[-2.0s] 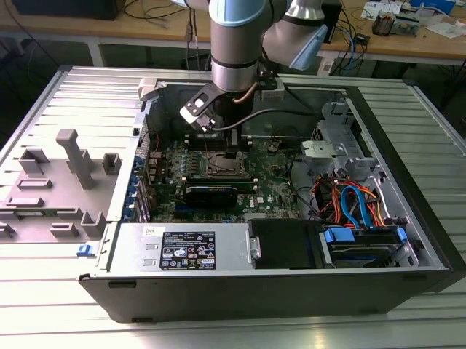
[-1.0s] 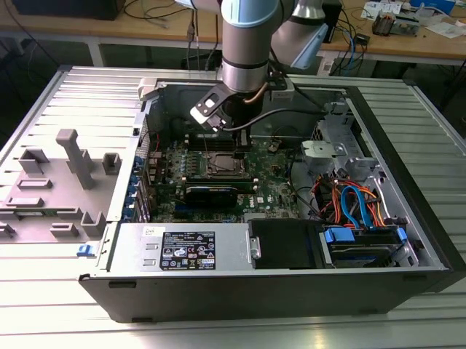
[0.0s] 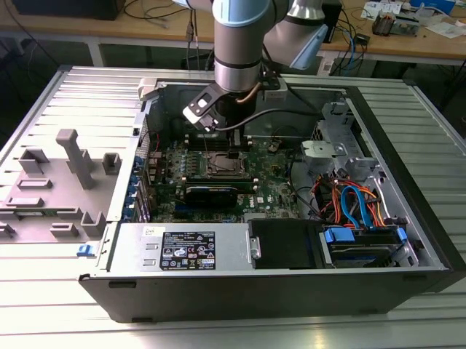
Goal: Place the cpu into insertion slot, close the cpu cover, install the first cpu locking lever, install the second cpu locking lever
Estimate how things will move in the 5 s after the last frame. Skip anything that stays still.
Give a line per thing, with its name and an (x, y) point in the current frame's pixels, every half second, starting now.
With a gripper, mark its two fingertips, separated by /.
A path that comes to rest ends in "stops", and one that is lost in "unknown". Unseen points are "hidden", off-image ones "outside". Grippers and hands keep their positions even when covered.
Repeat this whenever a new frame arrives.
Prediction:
gripper: (233, 158)/(233, 158) (232, 158)/(232, 158) (231, 158)/(231, 158) (231, 158)/(231, 158) (232, 158)/(232, 158) (233, 158)/(233, 158) (235, 158)/(235, 158) (236, 158)/(236, 158) (237, 158)/(237, 158) (239, 157)/(239, 157) (240, 149)/(240, 149)

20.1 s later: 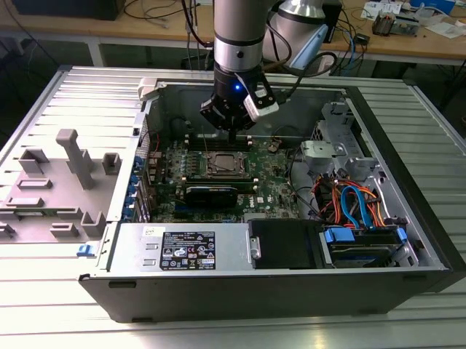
gripper: (232, 142)/(232, 142) (232, 142)/(232, 142) (230, 142)/(229, 142) (227, 142)/(227, 142) (219, 142)/(219, 142) (216, 143)/(216, 143) (209, 143)/(209, 143) (205, 142)/(205, 142) (203, 142)/(203, 142) stops

